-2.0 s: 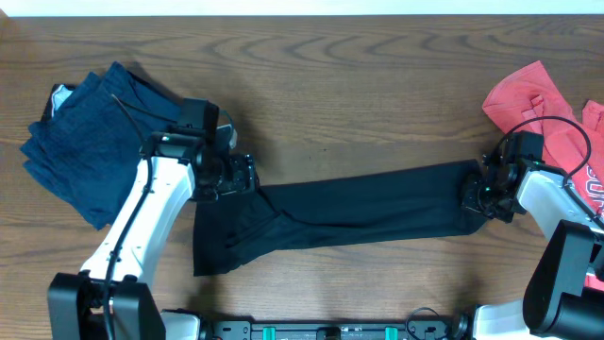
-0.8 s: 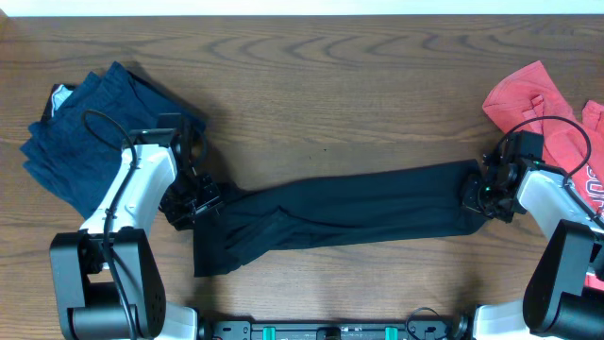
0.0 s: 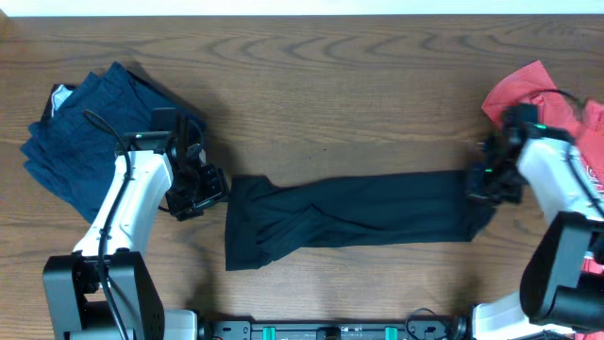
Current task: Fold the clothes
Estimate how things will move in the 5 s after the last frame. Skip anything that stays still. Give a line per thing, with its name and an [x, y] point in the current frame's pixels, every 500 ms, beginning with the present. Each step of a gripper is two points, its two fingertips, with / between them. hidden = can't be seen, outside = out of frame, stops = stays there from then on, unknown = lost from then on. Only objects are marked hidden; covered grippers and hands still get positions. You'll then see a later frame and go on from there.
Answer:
black garment: [349, 214] [330, 216] [329, 217] [328, 217] [328, 216] [327, 216] [327, 216] [330, 216] [301, 212] [267, 207] [313, 214]
robot's left gripper: [205, 211]/[231, 199] [206, 211]/[232, 199] [207, 211]/[233, 199] [207, 211]/[233, 200] [207, 211]/[233, 200] [207, 212]/[233, 200] [205, 215]/[241, 201] [238, 226]/[274, 217] [259, 231]/[260, 230] [210, 185]/[211, 185] [317, 201]/[320, 201]
robot's right gripper: [469, 200]/[469, 200] [401, 213]/[401, 213] [352, 213]/[376, 208] [358, 212]/[385, 208] [369, 199]/[369, 199] [357, 191]/[362, 191] [366, 207]/[395, 203] [384, 189]/[419, 188] [386, 190]/[420, 189] [413, 186]/[448, 188] [418, 187]/[453, 190]

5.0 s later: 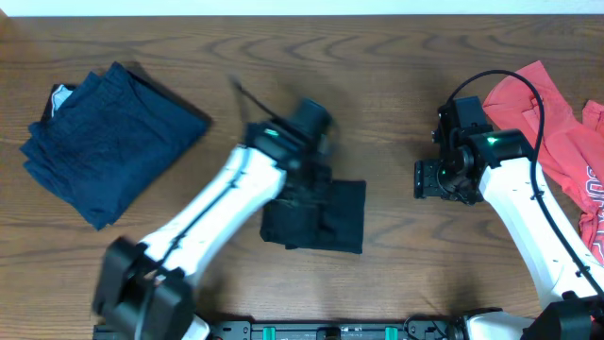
black garment: [313, 214] [314, 213] [315, 216] [319, 213] [324, 211] [314, 218] [314, 218] [310, 222] [306, 225] [306, 223] [312, 202]
robot's left gripper: [317, 201]/[320, 201] [307, 185]/[328, 188] [222, 165]/[249, 160] [257, 203]/[280, 199] [261, 219]/[283, 216] [251, 191]/[283, 187] [250, 209]/[281, 206] [250, 241]/[282, 232] [234, 219]/[267, 205] stops
robot's right gripper: [418, 187]/[453, 190] [408, 188]/[442, 188] [348, 223]/[375, 212] [353, 225]/[353, 225] [384, 206]/[384, 206] [372, 206]/[385, 203] [349, 262]/[359, 256] [361, 189]/[376, 184] [330, 216]/[340, 212] [318, 267]/[326, 263] [342, 216]/[355, 215]

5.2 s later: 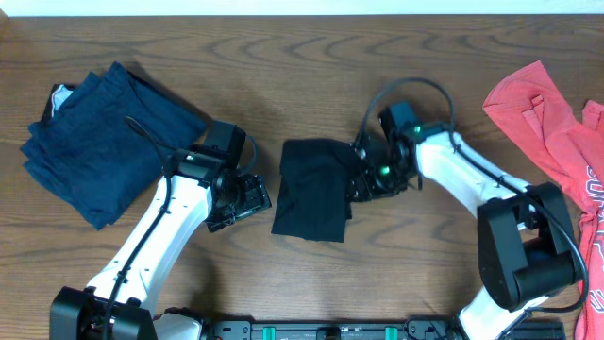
black garment: [316, 188] [316, 188] [316, 188] [316, 186] [317, 187] [257, 136] [157, 119] [115, 131] [109, 131] [107, 131] [104, 131]
robot's left gripper: [232, 219]/[265, 205] [234, 210]/[268, 196] [243, 179]/[281, 168] [270, 163]/[305, 158] [310, 173]/[323, 171] [270, 127]/[272, 126] [105, 96]/[110, 92] [26, 159]/[41, 120] [120, 112]/[147, 88] [213, 170]/[256, 169] [165, 181]/[218, 178]
robot's right gripper: [347, 198]/[361, 196] [339, 178]/[351, 172] [328, 208]/[336, 206] [327, 203]/[338, 201] [330, 203]/[340, 200] [373, 151]/[394, 145] [405, 149]/[430, 144] [408, 155]/[434, 150] [396, 122]/[441, 114] [418, 108]/[467, 105] [467, 123]/[528, 127]

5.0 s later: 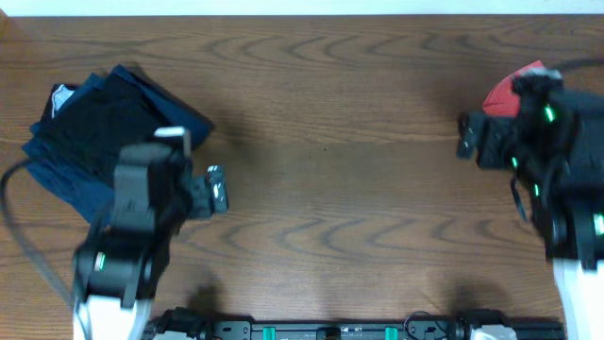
robot's left gripper: [167, 178]/[220, 175] [164, 206]/[216, 201] [164, 207]/[216, 201] [164, 207]/[216, 202] [164, 207]/[216, 202] [164, 207]/[216, 202] [164, 207]/[216, 202] [155, 217]/[209, 212] [151, 200]/[200, 191] [160, 196]/[207, 189] [161, 195]/[208, 189]
robot's right gripper: [464, 119]/[524, 122] [464, 213]/[523, 219] [463, 222]/[521, 229] [461, 190]/[520, 190] [444, 191]/[497, 187] stops

